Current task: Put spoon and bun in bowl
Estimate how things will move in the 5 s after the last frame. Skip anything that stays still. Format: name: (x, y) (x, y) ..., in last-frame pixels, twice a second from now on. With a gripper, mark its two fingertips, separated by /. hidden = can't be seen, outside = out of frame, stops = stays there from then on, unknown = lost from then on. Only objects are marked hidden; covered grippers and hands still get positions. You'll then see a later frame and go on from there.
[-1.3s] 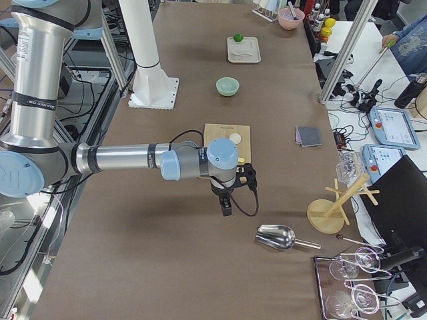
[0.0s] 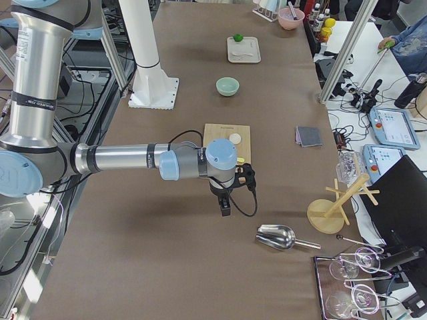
white spoon: (242, 55) (242, 55) (242, 55) (242, 55) (242, 55) (242, 55) (242, 55) (242, 55) (242, 55) (239, 61) (233, 72)
robot's left gripper: outside outside outside outside/(239, 3) (242, 14)/(242, 20) (246, 33)/(246, 39) (247, 45)/(247, 51) (244, 52)/(244, 56) (245, 55)/(245, 55) (247, 56)/(247, 57) (237, 73)/(237, 74)
robot's right gripper: (220, 189)/(224, 211) (221, 187)/(226, 209) (225, 179)/(230, 200) (228, 162)/(232, 182) (230, 147)/(234, 164) (231, 135)/(235, 151) (231, 132)/(235, 147) (232, 132)/(235, 147) (232, 132)/(235, 147) (234, 130)/(238, 145) (237, 130)/(240, 144)

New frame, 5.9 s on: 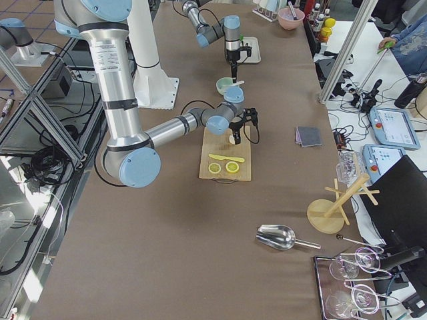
round white bun: (235, 139) (235, 133) (231, 106) (227, 82) (225, 85) (224, 88) hidden hidden (224, 88) stops
robot's left gripper: (235, 80)/(235, 82) (241, 69)/(241, 74) (247, 43)/(245, 48) (249, 26)/(245, 31) (249, 23)/(246, 28) (249, 23)/(246, 28) (252, 9)/(248, 15) outside outside stops
robot's right gripper: (235, 131)/(237, 144) (236, 132)/(237, 135) (241, 105)/(241, 107) (226, 77)/(226, 79) (224, 76)/(224, 78) (229, 76)/(228, 85) (237, 104)/(238, 118) (239, 151)/(244, 169) (235, 181)/(242, 203) stops

